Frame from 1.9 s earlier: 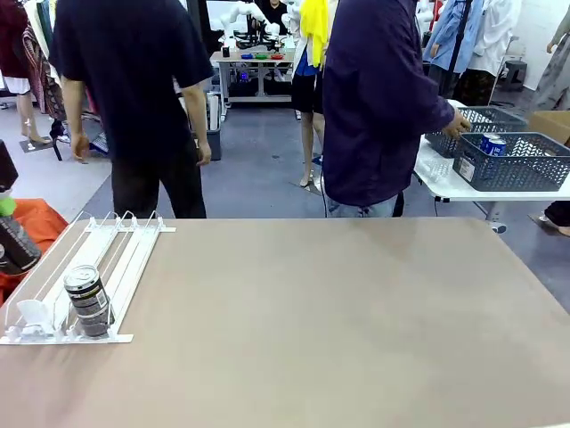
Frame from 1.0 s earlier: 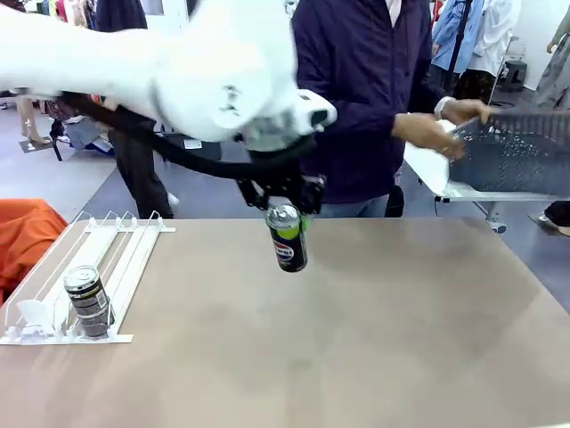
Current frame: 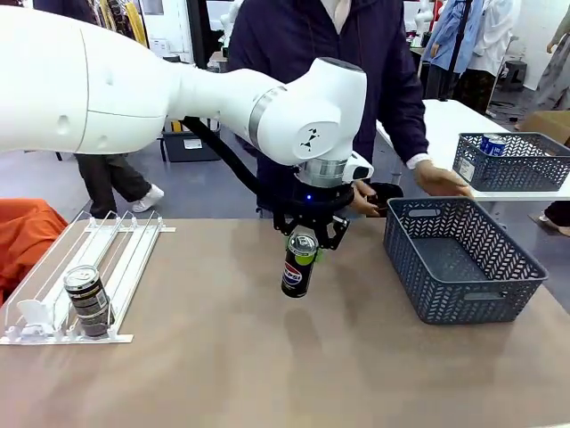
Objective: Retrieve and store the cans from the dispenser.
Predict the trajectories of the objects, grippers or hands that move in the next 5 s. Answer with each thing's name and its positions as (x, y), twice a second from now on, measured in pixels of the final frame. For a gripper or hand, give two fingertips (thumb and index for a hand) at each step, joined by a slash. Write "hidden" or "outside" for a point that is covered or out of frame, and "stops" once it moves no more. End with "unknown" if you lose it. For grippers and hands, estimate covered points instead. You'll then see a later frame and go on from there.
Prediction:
black and lime Pepsi can: (299, 265) (297, 282) (297, 281) (297, 281) (297, 281) (303, 273) (385, 236) (439, 227) (441, 236) stops
hand on the left: (375, 193)/(379, 209) (263, 221)/(256, 231) (242, 222)/(237, 233) (243, 222)/(238, 233) (286, 202)/(283, 210) (305, 235)/(297, 246) (383, 215)/(394, 216) (431, 207)/(462, 206) (361, 182)/(372, 189) (275, 202)/(273, 213) (241, 220)/(235, 231)
hand on the right: (448, 187)/(471, 194) (362, 215)/(369, 222) (354, 218)/(361, 226) (357, 218)/(363, 227) (370, 216)/(377, 225) (389, 213)/(395, 222) outside outside (390, 211)/(395, 221) (366, 214)/(372, 223) (352, 216)/(359, 225)
robot's left gripper: (317, 260)/(290, 249) (326, 256)/(286, 242) (328, 210)/(283, 199) (233, 119)/(194, 136) (69, 158)/(69, 195) (81, 152)/(79, 187) (78, 152)/(75, 187) (78, 152)/(76, 187) (78, 152)/(76, 187) (89, 176)/(76, 202) (70, 259)/(36, 240)

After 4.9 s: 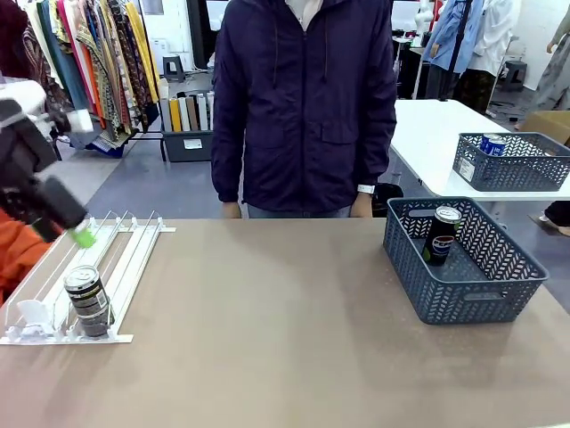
black can with white print: (89, 301) (89, 301) (89, 301) (91, 300) (91, 300) (89, 301) (89, 301) (89, 302) (85, 297) (63, 262) (30, 217)
hand on the left: (240, 219)/(235, 231) (242, 220)/(236, 232) (249, 222)/(244, 233) (267, 221)/(262, 232) (280, 219)/(275, 231) (275, 219)/(270, 230) (256, 222)/(251, 233) (238, 225)/(232, 235) outside outside outside
hand on the right: (352, 216)/(359, 225) (354, 217)/(361, 226) (358, 216)/(364, 226) (370, 215)/(376, 224) (380, 215)/(387, 225) outside (366, 222)/(372, 231) (349, 224)/(354, 234) (345, 224)/(350, 234) (349, 224)/(354, 234) (351, 224)/(357, 234)
robot's left gripper: (84, 249)/(51, 239) (61, 257)/(22, 234) (82, 255)/(29, 249) (102, 278)/(53, 280) (111, 276)/(65, 281) (108, 265)/(61, 270) (112, 278)/(65, 282) (105, 288)/(67, 290) (101, 289)/(70, 290) (76, 242)/(40, 239) (35, 202)/outside

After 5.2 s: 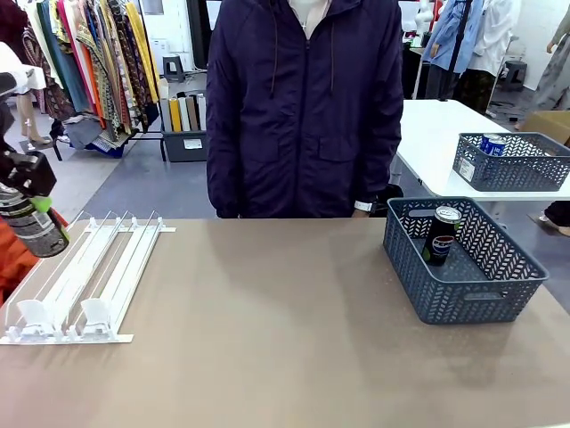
black can with white print: (31, 220) (149, 216) (292, 251) (300, 263) (298, 286) (297, 290) (297, 290) (306, 284) (348, 253) (390, 223) (428, 246)
hand on the left: outside outside (245, 224)/(239, 235) (259, 212)/(254, 225) (270, 210)/(265, 223) (281, 213)/(276, 223) (291, 213)/(285, 218) (301, 203)/(301, 208) (341, 203)/(352, 200) (381, 203)/(403, 193) (427, 227)/(454, 231)
hand on the right: (352, 224)/(357, 234) (355, 223)/(360, 233) (361, 223)/(366, 233) (373, 223)/(379, 233) outside outside outside (370, 220)/(377, 230) outside outside (379, 214)/(385, 222)
robot's left gripper: (45, 207)/(4, 201) (134, 199)/(100, 194) (304, 241)/(278, 235) (315, 258)/(290, 249) (316, 265)/(288, 253) (321, 255)/(283, 241) (306, 210)/(263, 200) (168, 177)/(132, 192) (91, 138)/(87, 174) stops

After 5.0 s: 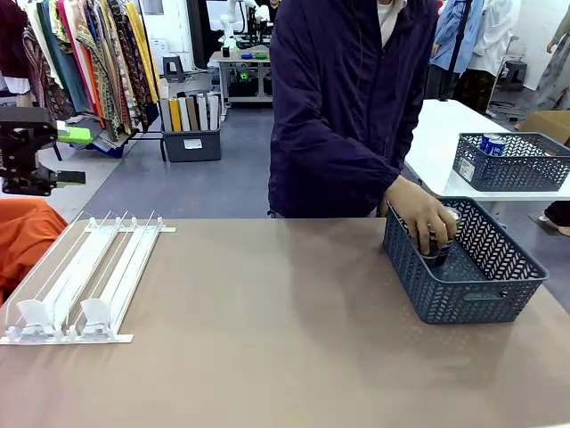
black and lime Pepsi can: (441, 236) (441, 236) (441, 236) (441, 236) (450, 204) (465, 151) (477, 98) (473, 116) (476, 133) stops
black can with white print: (428, 246) (427, 248) (427, 248) (427, 248) (434, 212) (447, 153) (459, 96) (459, 114) (460, 131) stops
dark gray plastic basket: (460, 259) (460, 259) (460, 259) (460, 259) (466, 223) (475, 163) (484, 103) (472, 119) (474, 136) stops
hand on the left: (427, 227)/(454, 231) (417, 188)/(412, 202) (397, 191)/(394, 205) (377, 195)/(376, 209) (391, 172)/(395, 187) (428, 131)/(439, 148) (463, 88)/(476, 103) (474, 107)/(479, 119) (451, 123)/(457, 134) (377, 157)/(380, 168) (304, 191)/(303, 202)
hand on the right: (379, 214)/(385, 222) outside outside (467, 193)/(484, 198) (456, 167)/(474, 170) (439, 123)/(457, 124) (427, 78)/(444, 78) outside (424, 111)/(436, 107) (396, 147)/(406, 148) (368, 184)/(376, 189)

